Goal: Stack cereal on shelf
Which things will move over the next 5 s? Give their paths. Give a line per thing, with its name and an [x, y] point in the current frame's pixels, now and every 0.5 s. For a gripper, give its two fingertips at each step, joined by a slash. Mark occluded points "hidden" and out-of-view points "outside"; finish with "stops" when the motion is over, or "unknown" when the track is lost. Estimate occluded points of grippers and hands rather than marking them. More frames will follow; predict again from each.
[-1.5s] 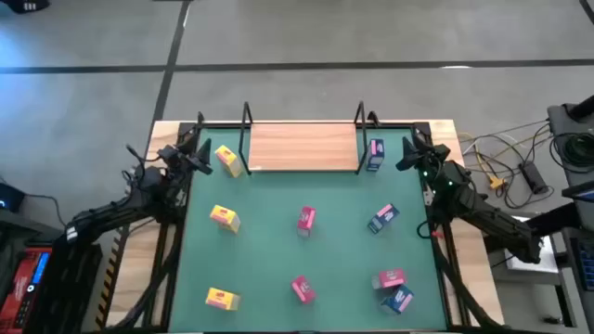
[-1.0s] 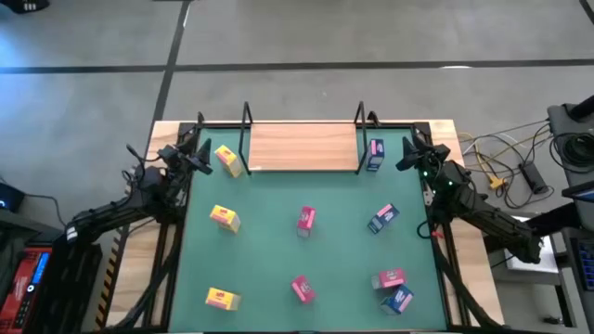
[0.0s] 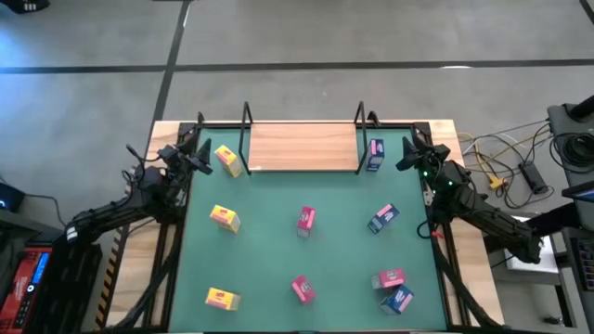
robot's right gripper: [399, 140]/[408, 138] [399, 140]/[408, 138] [399, 140]/[408, 138] [399, 140]/[408, 138] [400, 139]/[409, 138] [395, 142]/[402, 141] [385, 151]/[391, 148] [386, 150]/[391, 148] [380, 162]/[381, 157] [384, 177]/[386, 168] [385, 187]/[384, 178]

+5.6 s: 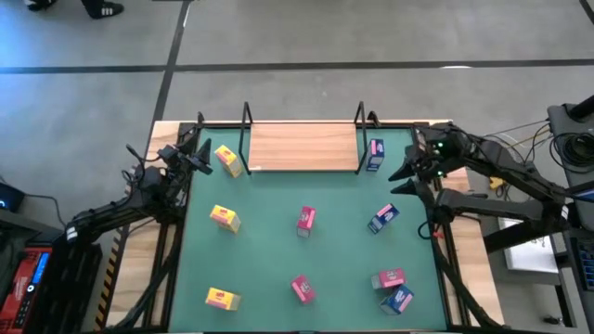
blue cereal box: [383, 218] [383, 218] [383, 218] [383, 218] [383, 218] [383, 218] [382, 217] [381, 217] [369, 212] [348, 190] [340, 163]
robot's right gripper: [384, 192]/[382, 182] [388, 202]/[384, 190] [390, 214]/[385, 202] [393, 219]/[388, 207] [385, 217]/[380, 204] [387, 220]/[381, 207] [389, 222]/[382, 207] [385, 224]/[381, 213] [376, 223]/[373, 216] [350, 191]/[349, 182] [350, 162]/[351, 154]

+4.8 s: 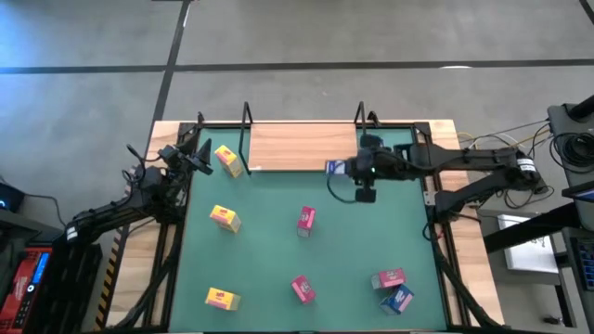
blue cereal box: [341, 168] [339, 156] [338, 144] [340, 132] [342, 125] stops
robot's right gripper: [348, 172]/[349, 163] [348, 157]/[349, 149] [340, 151]/[341, 142] [341, 142]/[342, 133] [345, 133]/[347, 123] [341, 134]/[342, 124] [338, 129]/[339, 118] [340, 125]/[342, 114] [339, 127]/[341, 116] stops

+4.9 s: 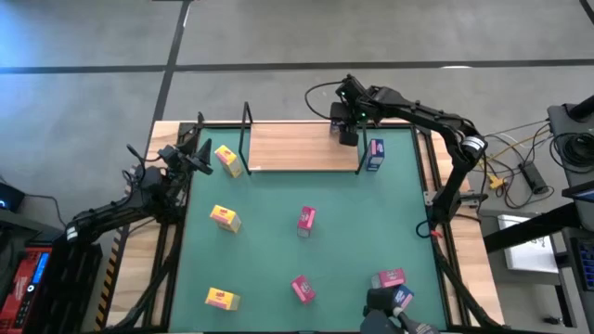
robot's right gripper: [339, 127]/[341, 117] [337, 129]/[338, 120] [338, 128]/[340, 117] [338, 125]/[339, 114] [336, 128]/[338, 117] [341, 129]/[343, 118] [340, 128]/[341, 118] [340, 126]/[341, 116] [339, 126]/[340, 113] [341, 123]/[343, 109] [333, 167]/[329, 153]

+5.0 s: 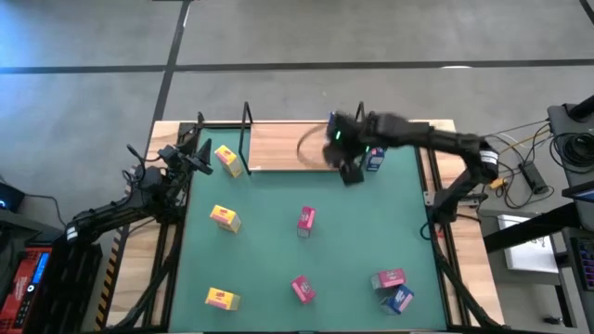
pink cereal box: [305, 222] [305, 222] [305, 222] [306, 223] [306, 224] [307, 201] [310, 155] [308, 147] [306, 141] stops
robot's right gripper: [333, 167]/[329, 153] [321, 211]/[310, 198] [316, 224]/[301, 213] [314, 226]/[298, 217] [315, 224]/[303, 217] [313, 205]/[305, 196] [318, 161]/[313, 151] [315, 147]/[310, 135] [313, 142]/[308, 129] [313, 137]/[309, 123] [310, 138]/[305, 124]

